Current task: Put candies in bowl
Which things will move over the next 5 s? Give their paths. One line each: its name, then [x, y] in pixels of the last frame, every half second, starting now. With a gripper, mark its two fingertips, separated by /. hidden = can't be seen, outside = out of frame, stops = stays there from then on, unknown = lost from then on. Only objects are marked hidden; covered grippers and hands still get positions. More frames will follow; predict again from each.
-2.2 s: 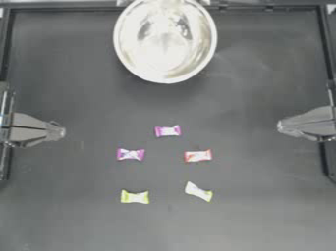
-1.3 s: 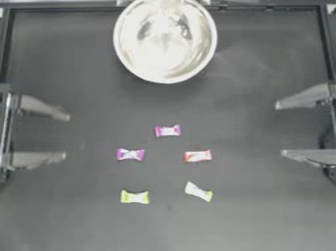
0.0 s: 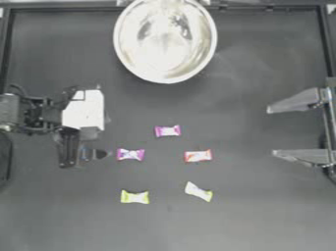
purple and white wrapped candy: [130, 154] [130, 154] [130, 154] [130, 154] hidden hidden [151, 45] [158, 27] [164, 31] [172, 45] [184, 51]
left gripper: [109, 119]/[112, 153] [125, 129]/[124, 160] [131, 134]/[129, 164] [134, 140]/[132, 165] [133, 148]/[132, 159] [140, 110]/[140, 117] [151, 51]/[152, 57] [158, 25]/[160, 30] [161, 18]/[166, 32] [157, 10]/[166, 38] [147, 14]/[155, 44]

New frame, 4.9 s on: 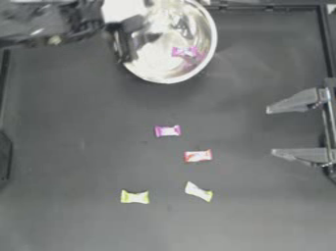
red and white wrapped candy: [198, 156] [198, 156] [198, 156] [198, 156] [198, 156] [198, 156] [198, 156] [198, 156] [198, 156] [189, 138] [180, 120]
left gripper: [153, 4]/[162, 35] [129, 43]/[134, 73] [104, 82]/[107, 111] [90, 105]/[91, 134] [89, 108]/[90, 136] [88, 110]/[89, 138] stops
right gripper: [266, 110]/[271, 152] [265, 108]/[269, 149] [263, 107]/[266, 146] [246, 110]/[247, 146] [215, 118]/[216, 151] [198, 127]/[200, 158] [193, 139]/[195, 168] [192, 144]/[194, 169] [194, 151]/[195, 161] [186, 134]/[187, 142] [179, 117]/[179, 123]

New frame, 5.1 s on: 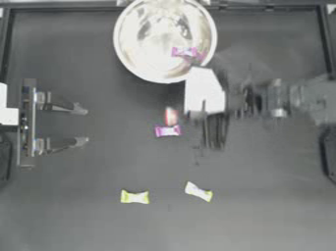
red and white wrapped candy: [178, 116] [172, 40] [162, 27] [147, 33] [148, 37] [150, 40] stops
left gripper: [88, 112]/[89, 139] [87, 113]/[88, 139] [87, 113]/[88, 139] [87, 113]/[88, 139] [85, 112]/[86, 139] [83, 111]/[84, 139] [82, 112]/[83, 140] [88, 121]/[87, 149] [113, 154]/[109, 181] [132, 169]/[128, 195] [138, 183]/[134, 207]
right gripper: [177, 113]/[177, 119] [171, 38]/[170, 43] [161, 25]/[159, 31] [164, 15]/[154, 41] [189, 45]/[182, 76] [214, 76]/[212, 113] [240, 97]/[241, 136] [263, 100]/[265, 139] [265, 101]/[267, 140] [271, 103]/[273, 141] [271, 103]/[273, 141]

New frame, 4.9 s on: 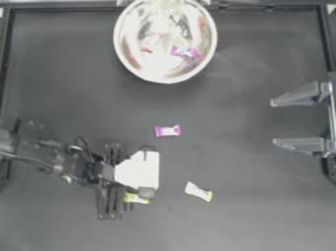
green and white wrapped candy: [135, 197] hidden hidden [137, 197] hidden [142, 82] [143, 34] [157, 25] [161, 28] [175, 37] [176, 37]
left gripper: [138, 182]/[134, 206] [140, 186]/[136, 209] [141, 187]/[137, 205] [140, 190]/[139, 197] [140, 172]/[139, 179] [143, 98]/[144, 104] [142, 31]/[144, 37] [158, 22]/[160, 28] [156, 19]/[162, 36] [155, 12]/[164, 40] [147, 17]/[156, 53]
right gripper: [271, 103]/[273, 141] [271, 103]/[273, 141] [271, 103]/[273, 141] [271, 103]/[273, 141] [270, 103]/[273, 141] [269, 104]/[271, 142] [266, 104]/[268, 142] [263, 104]/[265, 141] stops

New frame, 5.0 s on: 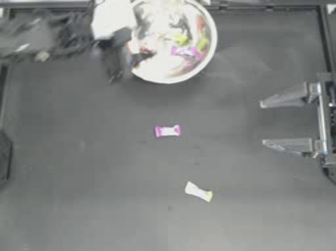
left gripper: [147, 17]/[156, 53] [117, 77]/[122, 111] [93, 104]/[93, 136] [82, 107]/[82, 139] [79, 108]/[79, 138] [79, 108]/[79, 139] [79, 109]/[79, 139] stops
right gripper: [260, 104]/[262, 142] [260, 104]/[262, 142] [254, 108]/[256, 144] [239, 118]/[238, 150] [223, 144]/[217, 171] [207, 167]/[199, 191] [200, 177]/[192, 201] [198, 181]/[191, 203] [197, 184]/[192, 199] [194, 184]/[192, 191] [187, 160]/[186, 167]

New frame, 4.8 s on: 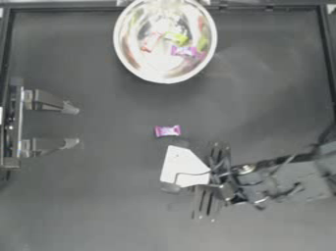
green and white wrapped candy: hidden [181, 123] [178, 52] [164, 24] [160, 20] [148, 44] [145, 50] stops
left gripper: [79, 111]/[79, 140] [79, 111]/[79, 140] [79, 112]/[79, 141] [79, 113]/[79, 141] [79, 113]/[79, 141] [79, 113]/[79, 141] [79, 113]/[79, 141] [79, 113]/[79, 141] [81, 111]/[81, 140] [109, 98]/[111, 128] [123, 92]/[126, 122]
right gripper: [191, 176]/[190, 182] [181, 121]/[180, 127] [178, 49]/[176, 55] [165, 23]/[163, 29] [161, 18]/[159, 26] [161, 12]/[152, 34] [172, 25]/[166, 57] [212, 68]/[209, 104] [260, 97]/[261, 136] [261, 103]/[263, 140] [262, 106]/[264, 143]

